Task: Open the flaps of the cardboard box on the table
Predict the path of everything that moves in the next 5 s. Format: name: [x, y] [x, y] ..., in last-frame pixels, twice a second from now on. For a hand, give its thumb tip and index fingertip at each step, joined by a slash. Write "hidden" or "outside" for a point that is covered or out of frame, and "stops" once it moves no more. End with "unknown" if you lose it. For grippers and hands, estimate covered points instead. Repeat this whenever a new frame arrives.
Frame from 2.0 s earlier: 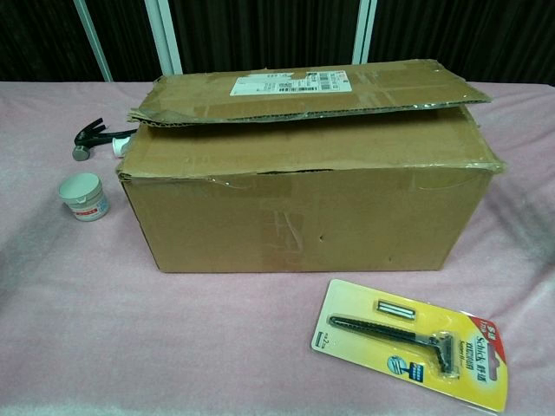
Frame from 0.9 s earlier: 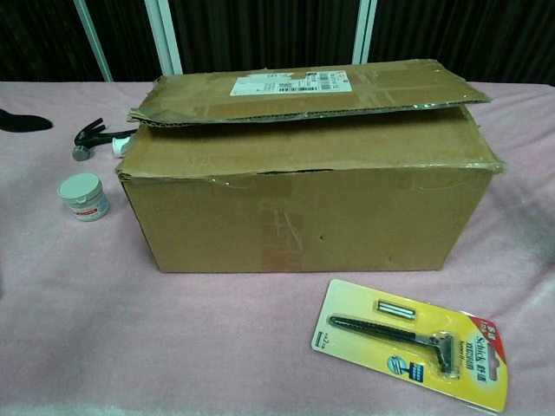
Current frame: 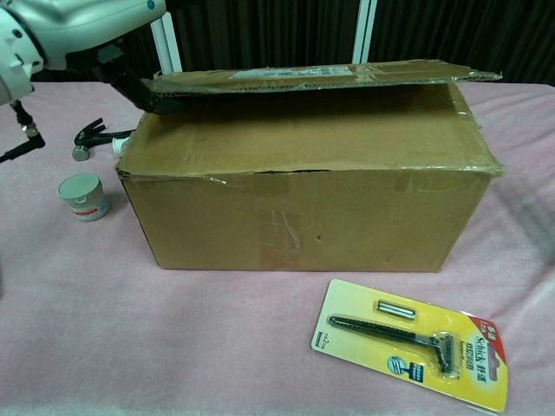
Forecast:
brown cardboard box: [307, 166] [306, 156] [306, 156] [307, 166] [307, 166] [307, 166] [307, 166] [307, 166] [300, 159] [274, 147] [267, 148]
left robot hand: [188, 105]/[247, 0] [208, 3]/[238, 0] outside outside outside outside outside outside outside outside outside
right robot hand: outside outside outside outside outside outside [390, 54]/[360, 49] [386, 79]/[365, 69] [368, 55]/[351, 42] outside outside

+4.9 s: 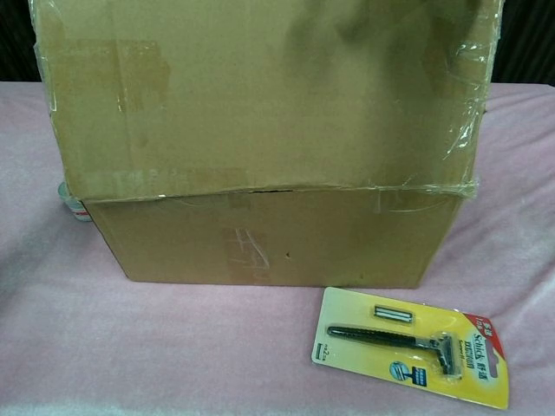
brown cardboard box: [270, 147] [258, 149] [265, 149] [266, 238] [267, 220] [267, 220] [267, 220] [267, 220] [265, 218] [265, 215] [257, 208]
left robot hand: outside outside outside outside outside outside [186, 64]/[267, 62] [248, 91]/[292, 131] [259, 86]/[279, 134] [187, 17]/[204, 40] outside
right robot hand: outside outside outside [347, 44]/[280, 20] [384, 42]/[343, 30] outside outside outside outside outside outside

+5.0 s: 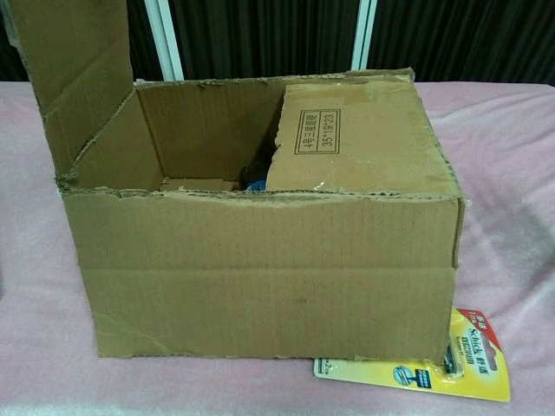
brown cardboard box: [257, 208] [255, 211] [263, 217] [263, 217] [263, 217] [263, 217] [265, 216] [268, 216] stops
right robot hand: outside outside outside [506, 50]/[520, 0] [334, 24]/[284, 33] [302, 99]/[261, 109] [291, 147]/[259, 157] [299, 134]/[275, 146] [313, 86]/[280, 93] [368, 38]/[315, 35] outside

